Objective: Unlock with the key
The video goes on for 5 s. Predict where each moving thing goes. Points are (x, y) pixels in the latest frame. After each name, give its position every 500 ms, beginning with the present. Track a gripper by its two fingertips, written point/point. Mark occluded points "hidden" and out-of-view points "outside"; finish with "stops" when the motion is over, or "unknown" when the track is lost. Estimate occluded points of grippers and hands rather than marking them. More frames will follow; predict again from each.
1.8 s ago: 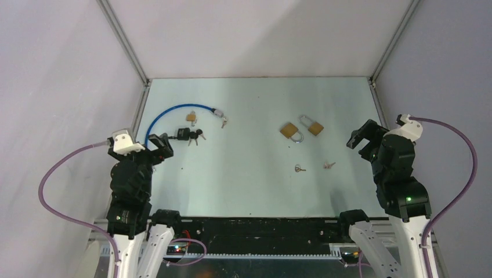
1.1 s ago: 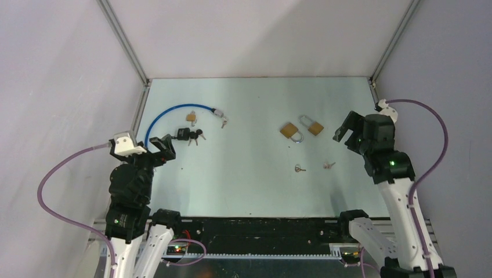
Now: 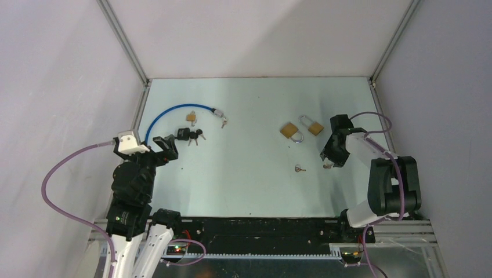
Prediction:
small silver keys on a ring: (329, 165) (327, 165) (287, 155) (252, 172) (250, 180) stops
robot's right gripper: (325, 160)/(334, 165) (328, 164)/(328, 164) (289, 151)/(289, 151) (249, 166)/(249, 166) (243, 180)/(252, 177) (263, 151)/(282, 149) (290, 129)/(310, 133) (295, 122)/(314, 126) (300, 118)/(318, 122) (306, 131)/(323, 134) (306, 130)/(323, 133)

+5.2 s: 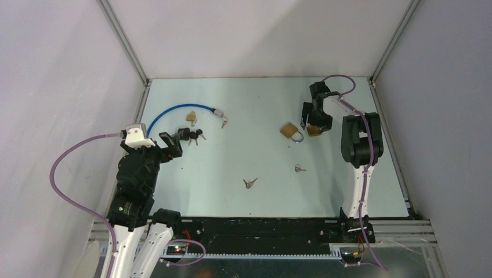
small silver keys on a ring: (250, 183) (250, 183) (250, 183) (250, 183) (250, 183) (250, 183) (250, 183) hidden (249, 186) (253, 172) (253, 152)
brass padlock with long shackle: (312, 127) (311, 127) (310, 130) (281, 147) (269, 159) (268, 158) (268, 158) (268, 158) (268, 158) hidden (268, 158)
robot's left gripper: (153, 138)/(177, 133) (153, 138)/(177, 133) (154, 138)/(178, 133) (155, 138)/(179, 133) (156, 138)/(180, 133) (159, 138)/(183, 134) (160, 138)/(183, 134) (160, 138)/(184, 134) (165, 137)/(188, 134) (198, 155)/(214, 150) (224, 157)/(237, 154)
robot's right gripper: (305, 129)/(322, 131) (308, 130)/(320, 131) (309, 132)/(322, 134) (268, 151)/(282, 152) (264, 160)/(278, 161) (256, 158)/(276, 156) (242, 175)/(254, 169) (245, 186)/(253, 180) (248, 183)/(248, 183) (251, 167)/(251, 167) (254, 148)/(254, 148)

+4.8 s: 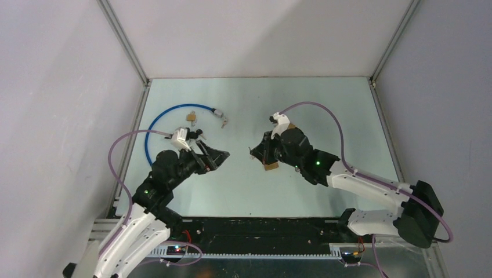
small silver keys on a ring: (251, 154) (257, 148) (256, 150) (255, 150) (260, 146) (262, 144) (259, 146) (258, 148) (257, 149) (256, 151) (256, 155)
robot's left gripper: (215, 158)/(229, 154) (235, 155)/(246, 151) (241, 154)/(248, 149) (247, 149)/(252, 146) (248, 150)/(253, 148) (247, 154)/(257, 158) (247, 143)/(257, 155) (257, 151)/(261, 158) (257, 153)/(257, 153) (249, 144)/(249, 144) (254, 152)/(254, 152)
robot's right gripper: (252, 151)/(252, 151) (258, 145)/(258, 145) (257, 147)/(257, 147) (255, 149)/(255, 149) (262, 143)/(262, 143) (263, 140)/(263, 140) (260, 143)/(260, 143) (258, 144)/(258, 144) (258, 147)/(258, 146) (266, 148)/(277, 143) (262, 150)/(270, 148)

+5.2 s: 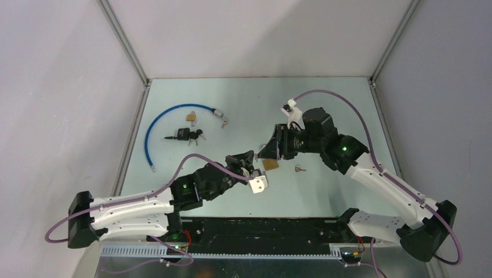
small silver keys on a ring: (256, 157) (256, 160) (256, 159) (258, 153) (259, 149) (260, 147) (261, 147) (261, 146) (258, 144) stops
robot's left gripper: (254, 152)/(254, 152) (255, 155)/(255, 155) (254, 153)/(256, 157) (236, 138)/(252, 156) (239, 141)/(249, 141) (256, 145)/(260, 143) (258, 144)/(262, 141) (261, 144)/(263, 143) (258, 144)/(258, 144) (256, 145)/(256, 145) (259, 144)/(260, 144)

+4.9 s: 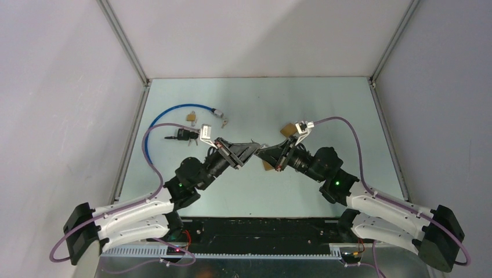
small silver keys on a ring: (256, 147) (258, 147) (263, 155) (266, 167) (268, 171) (268, 169) (268, 172) (268, 171) (269, 163) (269, 156) (269, 151)
robot's left gripper: (258, 144)/(259, 144) (260, 143)/(260, 143) (262, 151)/(262, 151) (268, 161)/(268, 161) (269, 164)/(269, 164) (269, 165)/(269, 165) (269, 166)/(269, 166) (268, 163)/(268, 163) (268, 159)/(268, 160) (259, 151)/(264, 155) (263, 148)/(266, 150)
robot's right gripper: (255, 151)/(255, 151) (257, 149)/(258, 149) (273, 144)/(280, 141) (264, 152)/(268, 149) (265, 152)/(268, 148) (263, 155)/(265, 151) (262, 158)/(263, 156) (263, 157)/(263, 155) (264, 153)/(264, 153) (269, 148)/(269, 148) (272, 137)/(272, 137)

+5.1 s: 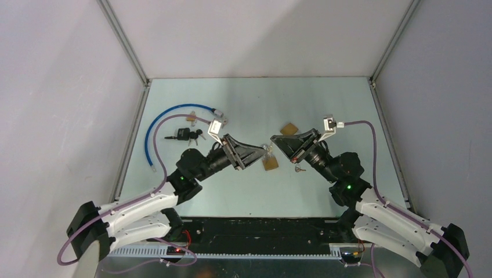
small silver keys on a ring: (269, 150) (269, 150) (270, 150) (269, 149) (269, 151) (269, 151) (264, 148) (242, 154) (235, 162) (232, 165) (231, 165)
robot's left gripper: (264, 148)/(266, 150) (267, 149)/(268, 150) (269, 150)/(270, 150) (269, 149)/(270, 150) (268, 148)/(269, 150) (269, 149)/(269, 149) (265, 148)/(265, 148) (243, 153)/(243, 153) (233, 161)/(233, 161) (230, 163)/(230, 163) (229, 163)/(229, 163)
robot's right gripper: (272, 136)/(272, 136) (270, 136)/(270, 136) (269, 137)/(269, 137) (269, 137)/(269, 137) (269, 137)/(269, 137) (269, 138)/(269, 138) (269, 139)/(271, 138) (263, 138)/(280, 139) (264, 159)/(285, 158) (262, 163)/(281, 160) (262, 163)/(278, 160)

